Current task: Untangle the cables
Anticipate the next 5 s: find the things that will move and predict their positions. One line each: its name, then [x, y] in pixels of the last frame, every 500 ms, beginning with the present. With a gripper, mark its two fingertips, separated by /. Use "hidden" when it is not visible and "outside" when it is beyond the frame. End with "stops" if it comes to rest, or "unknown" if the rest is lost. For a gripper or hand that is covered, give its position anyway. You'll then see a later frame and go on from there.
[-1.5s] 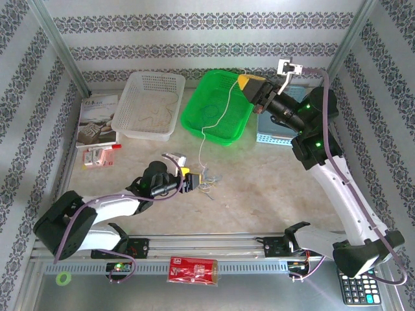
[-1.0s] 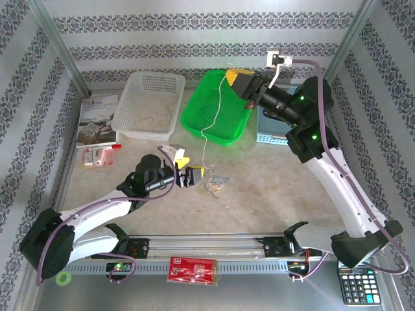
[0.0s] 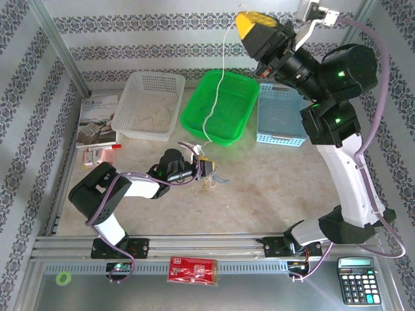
long white cable: [215, 105] [236, 85] [257, 65] [250, 66] [243, 68] [279, 83] [270, 103] [271, 108] [272, 112] [271, 115] [272, 118]
robot's left gripper: [209, 160]/[214, 163] [208, 167]/[212, 169] [206, 171]/[210, 172] [205, 167]/[211, 170] [202, 160]/[215, 166] [196, 154]/[210, 162] [192, 153]/[207, 161] [191, 153]/[206, 160] [191, 154]/[206, 162] stops
robot's right gripper: [238, 18]/[238, 18] outside outside outside outside outside [282, 68]/[282, 68] [308, 67]/[308, 67] [308, 76]/[309, 76] [290, 100]/[290, 100] [290, 102]/[295, 105]

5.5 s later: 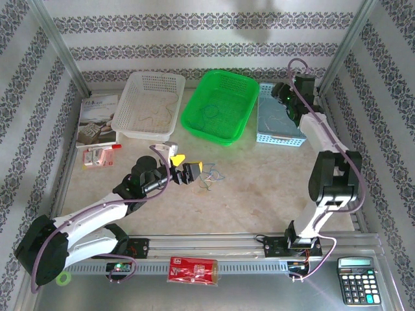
yellow cable: [205, 183] [205, 183] [205, 183] [205, 183] [205, 183] [205, 183] [205, 183] [205, 183] [206, 182] [208, 179] [210, 176]
blue cable: [211, 176] [211, 176] [211, 176] [211, 176] [211, 176] [211, 176] [211, 176] [211, 176] [213, 176] [216, 175] [220, 175]
robot's left gripper: [185, 157]/[201, 163] [178, 162]/[194, 168] [163, 163]/[183, 164] [143, 156]/[163, 152] [168, 169]/[183, 170] [183, 184]/[195, 189] [189, 183]/[198, 188] [194, 185]/[196, 186] [199, 170]/[199, 170] [198, 155]/[198, 155] [201, 150]/[201, 150]
robot's right gripper: [277, 89]/[286, 95] [234, 135]/[244, 137] [205, 181]/[214, 178] [195, 187]/[204, 184] [209, 166]/[218, 165] [210, 169]/[219, 168] [212, 169]/[220, 168] [211, 170]/[220, 169] [212, 173]/[220, 173] [214, 174]/[221, 175] [215, 173]/[223, 174]

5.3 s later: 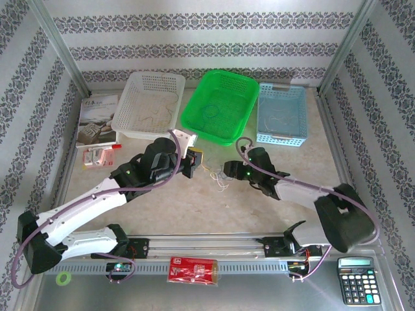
yellow cable: [211, 174] [209, 174] [206, 174] [209, 158] [197, 126] [180, 116] [162, 107] stops
blue cable: [222, 175] [215, 178] [209, 181] hidden [216, 178] stops
short white cable: [219, 181] [213, 184] [207, 187] [210, 183] hidden hidden [220, 179] stops
robot's left gripper: [202, 153]/[202, 153] [205, 154]/[205, 154] [207, 155]/[207, 155] [208, 144]/[209, 144] [188, 116]/[188, 116] [164, 98]/[164, 98] [148, 87]/[149, 87] [138, 88]/[160, 89] [144, 96]/[167, 97] [170, 142]/[190, 145] [173, 153]/[192, 153]
robot's right gripper: [225, 166]/[235, 167] [220, 172]/[230, 167] [205, 180]/[214, 173] [204, 174]/[205, 173] [209, 178]/[215, 176] [208, 178]/[218, 175] [209, 167]/[219, 164] [215, 164]/[226, 162] [229, 163]/[240, 162] [242, 165]/[251, 166] [238, 172]/[246, 172]

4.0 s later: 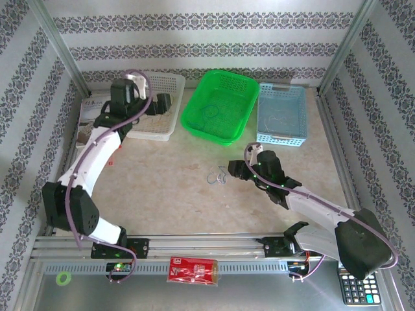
blue cable: [216, 176] [216, 176] [216, 176] [216, 176] [217, 174] [214, 168] [212, 164] [211, 160] [212, 150] [215, 128] [213, 128]
short white cable: [220, 179] [220, 179] [220, 179] [220, 179] [220, 177] [216, 174] [213, 170] [211, 166] [206, 164] [203, 183] [209, 182]
robot's left gripper: [145, 97]/[167, 98] [170, 143]/[190, 145] [173, 153]/[192, 153] [173, 152]/[192, 152] [172, 151]/[191, 151] [173, 151]/[192, 152] [188, 154]/[204, 159] [196, 154]/[212, 161] [206, 161]/[211, 164] [201, 173]/[205, 175] [199, 172]/[204, 174]
robot's right gripper: [229, 163]/[240, 162] [242, 165]/[251, 166] [238, 172]/[246, 172] [232, 168]/[239, 167] [233, 167]/[236, 167] [230, 163]/[230, 163] [225, 157]/[225, 157] [219, 155]/[219, 155] [218, 145]/[218, 145] [232, 116]/[232, 116] [232, 107]/[232, 107]

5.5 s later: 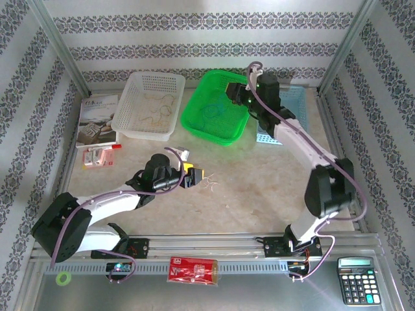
blue cable: [216, 111] [220, 121] stops
short white cable: [209, 182] [209, 182] [209, 182] [209, 182] [209, 182] [210, 176] [213, 165] [214, 163] [213, 161] [212, 157] [202, 153]
robot's left gripper: [193, 167]/[203, 171] [188, 162]/[203, 168] [185, 162]/[202, 167] [176, 162]/[195, 164] [177, 163]/[196, 165] [181, 161]/[199, 164] [189, 163]/[205, 165] [198, 162]/[208, 163] [203, 163]/[207, 163] [200, 151]/[200, 151] [196, 141]/[196, 141]
robot's right gripper: [228, 86]/[233, 87] [223, 102]/[231, 104] [211, 144]/[220, 142] [212, 177]/[222, 174] [209, 184]/[219, 181] [216, 176]/[216, 176] [224, 161]/[224, 161] [223, 161]/[224, 161] [222, 160]/[222, 160] [233, 159]/[233, 159] [228, 159]/[234, 160]

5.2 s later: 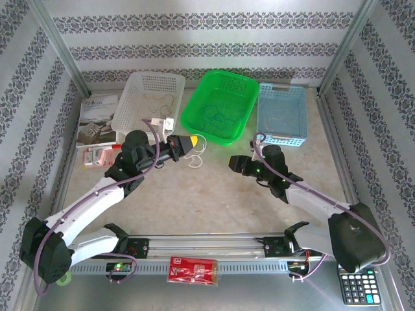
short white cable: [196, 152] [208, 149] [206, 149] [205, 144] [204, 140] [205, 144] [206, 147] [206, 148] [206, 149] [211, 140] [221, 124]
robot's left gripper: [197, 138]/[197, 138] [200, 138]/[200, 138] [201, 137]/[201, 137] [201, 135]/[201, 135] [198, 125]/[198, 125] [197, 124]/[197, 124] [198, 125]/[198, 125] [199, 133]/[199, 133] [198, 133]/[198, 133] stops
robot's right gripper: [229, 160]/[236, 161] [226, 148]/[235, 145] [209, 146]/[217, 139] [204, 142]/[207, 140] [219, 148]/[219, 148] [221, 148]/[224, 148] [227, 139]/[234, 137] [216, 142]/[221, 138] [205, 141]/[208, 140] [202, 141]/[204, 139] [211, 122]/[211, 122]

